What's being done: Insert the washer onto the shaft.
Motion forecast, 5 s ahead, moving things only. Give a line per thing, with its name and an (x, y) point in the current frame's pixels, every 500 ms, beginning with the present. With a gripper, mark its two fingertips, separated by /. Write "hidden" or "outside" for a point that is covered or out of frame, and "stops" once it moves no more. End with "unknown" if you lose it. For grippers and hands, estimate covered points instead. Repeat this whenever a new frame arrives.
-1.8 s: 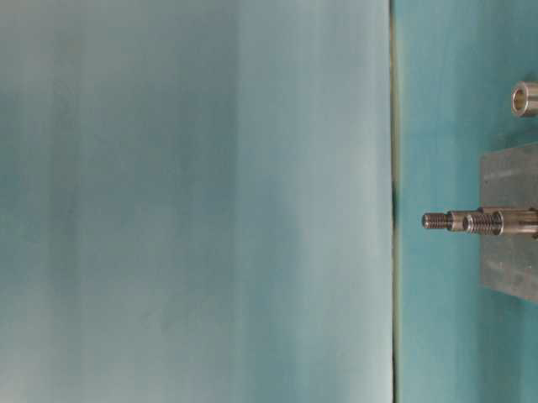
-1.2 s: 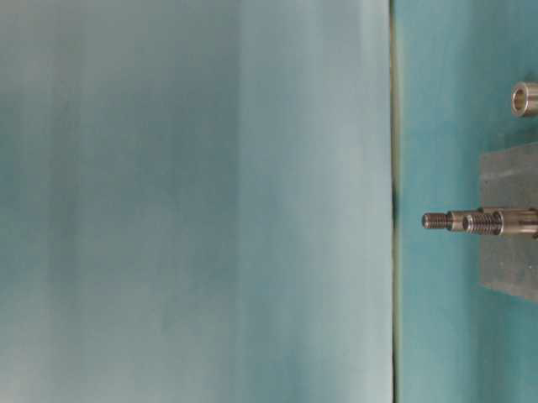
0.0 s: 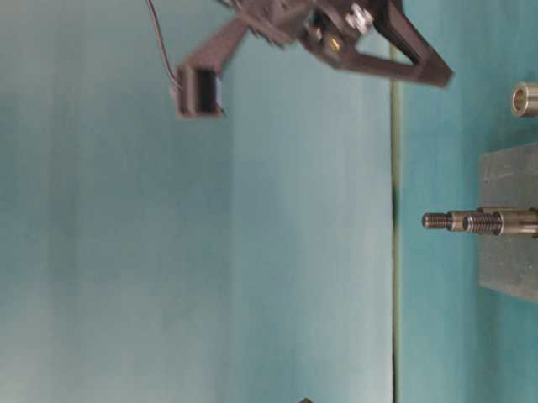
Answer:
metal ring washer: (527, 99) (527, 99) (527, 99) (528, 96) (529, 93) (477, 145) (410, 212) (427, 218) (443, 219) (448, 220) (451, 220)
robot's right gripper: (441, 80)/(439, 80) (508, 99)/(465, 102) outside/(502, 105) outside/(514, 109) outside/(523, 103) (452, 144)/(435, 145) (411, 222)/(396, 220) (428, 230)/(412, 228) (449, 230)/(432, 228) (488, 234)/(444, 230) (457, 238)/(424, 230)

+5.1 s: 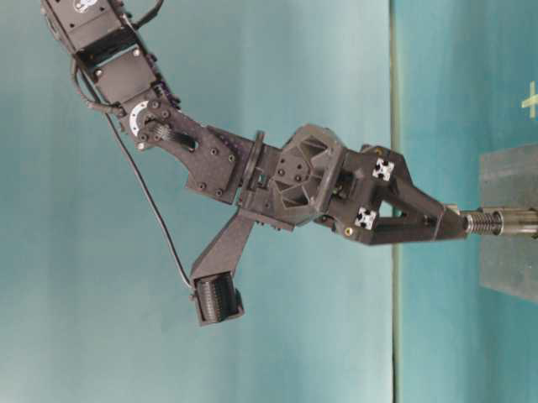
metal ring washer: (451, 220) (473, 221) (473, 221) (473, 221) (473, 221) (473, 221) (473, 221) (473, 221) (473, 221) hidden hidden
metal ring washer: hidden hidden hidden hidden hidden hidden hidden (435, 176) (445, 214) (469, 221) (477, 222)
robot's right gripper: (458, 235)/(427, 228) (490, 212)/(456, 212) (467, 113)/(437, 120) outside/(520, 91) outside outside outside (460, 159)/(442, 159) (454, 224)/(435, 219) (482, 227)/(461, 224) (490, 225)/(468, 221)

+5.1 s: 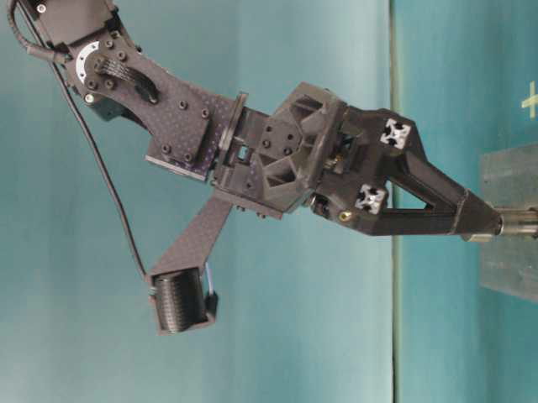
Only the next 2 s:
metal ring washer: (478, 222) (527, 223) stops
robot's right gripper: (492, 224)/(468, 220) outside/(509, 214) (524, 263)/(482, 248) outside/(501, 232) (426, 206)/(404, 197)

